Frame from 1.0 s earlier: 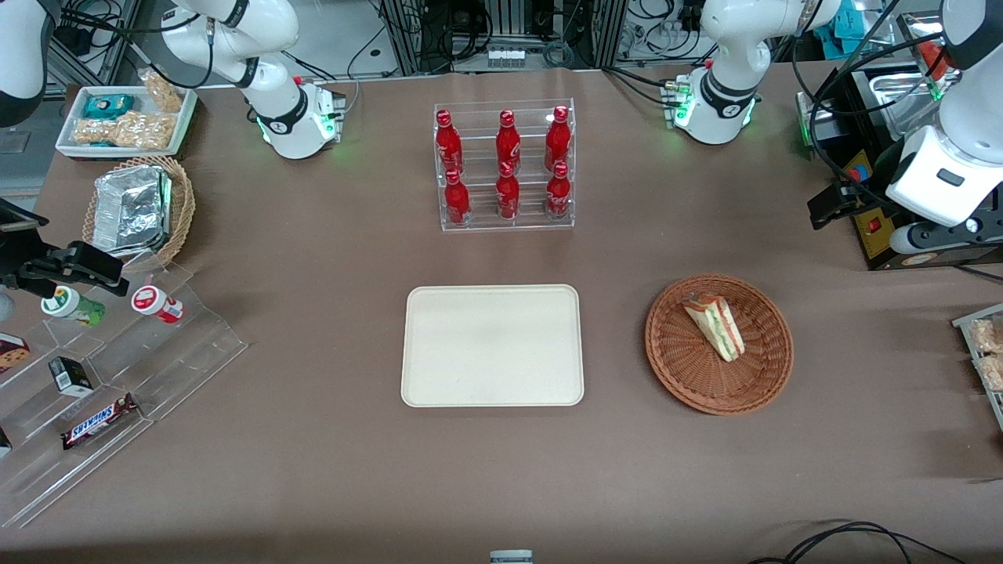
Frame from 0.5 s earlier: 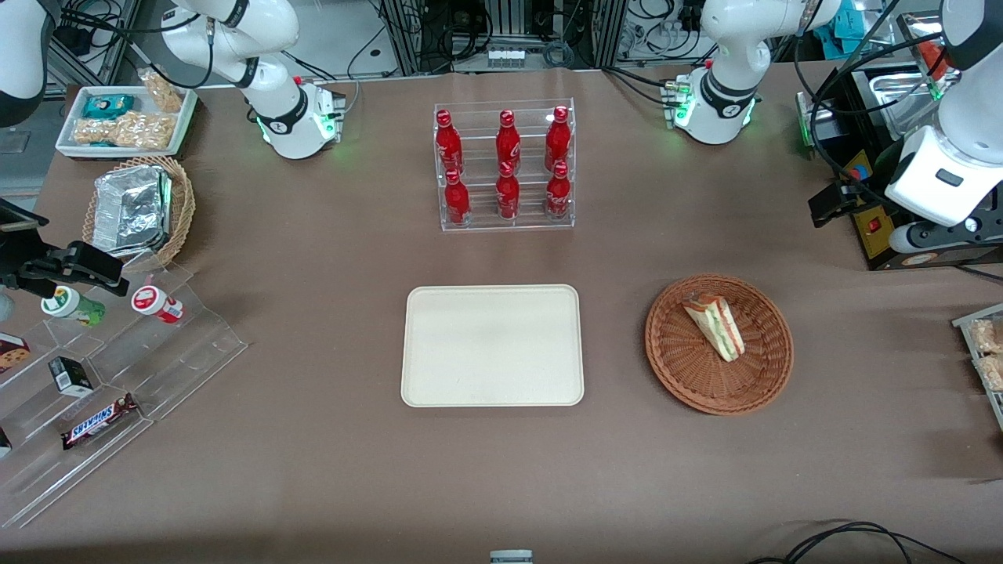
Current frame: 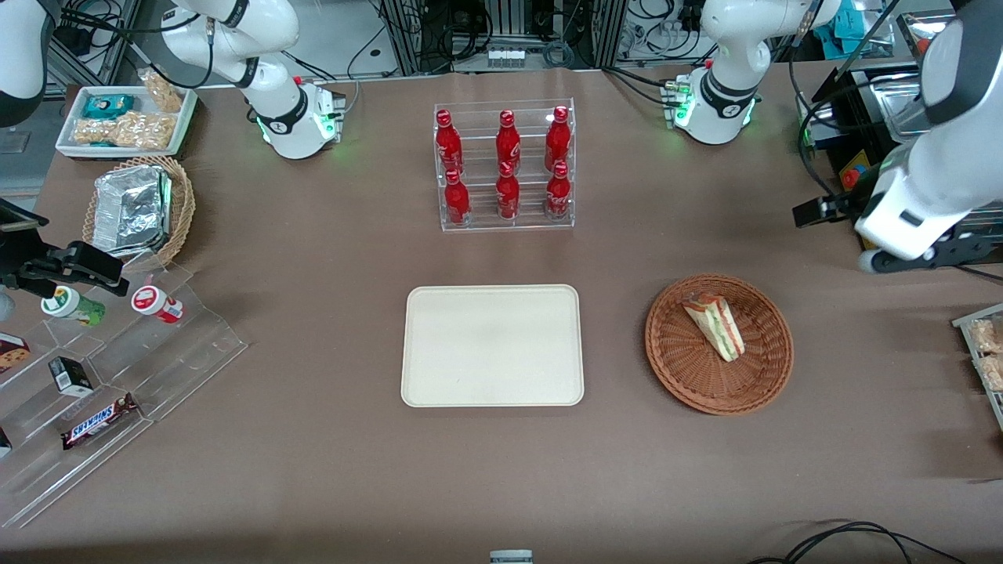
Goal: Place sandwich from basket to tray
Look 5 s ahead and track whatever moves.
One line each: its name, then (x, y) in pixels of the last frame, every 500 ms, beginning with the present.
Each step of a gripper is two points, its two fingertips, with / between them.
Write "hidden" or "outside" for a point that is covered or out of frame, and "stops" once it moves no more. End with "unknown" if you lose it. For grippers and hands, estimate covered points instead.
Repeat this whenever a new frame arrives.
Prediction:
triangular sandwich: (715, 326) (715, 326) (715, 326) (715, 326) (715, 326) (714, 325) (701, 315) (617, 288) (523, 324) (500, 329) (494, 331)
gripper: (802, 221)/(862, 209) (777, 268)/(831, 255) (738, 315)/(776, 291) (722, 335)/(753, 310) (708, 338)/(737, 311) (700, 336)/(719, 317) (705, 313)/(713, 306) (605, 272)/(613, 269) (518, 311)/(524, 309) (494, 322)/(501, 321) (485, 325)/(496, 324)

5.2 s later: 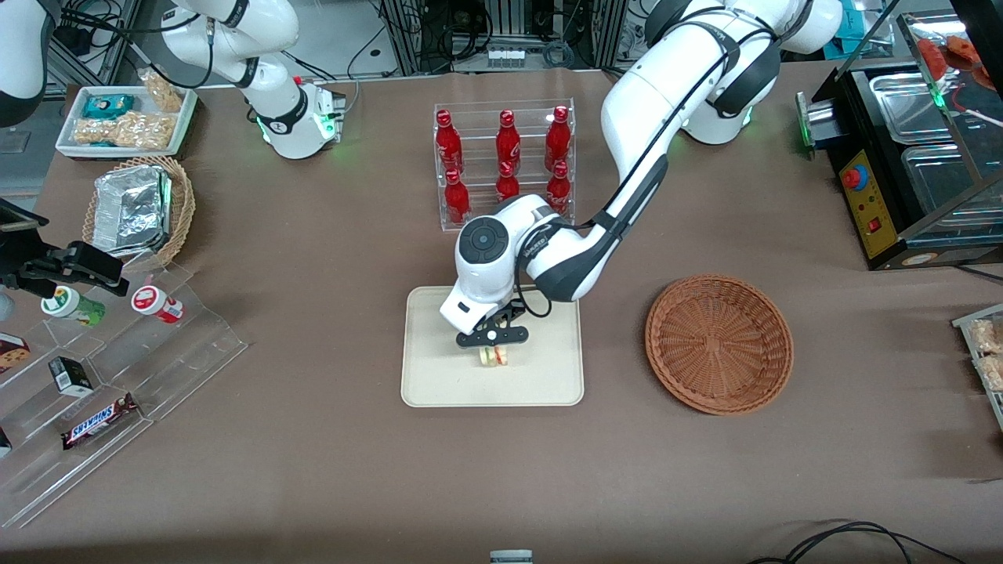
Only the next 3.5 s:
gripper: (486, 326)/(497, 325) (471, 329)/(506, 324) (491, 316)/(539, 306) (600, 282)/(654, 268) (729, 258)/(787, 239) (791, 219)/(850, 197) (835, 192)/(897, 170) (860, 191)/(923, 172)

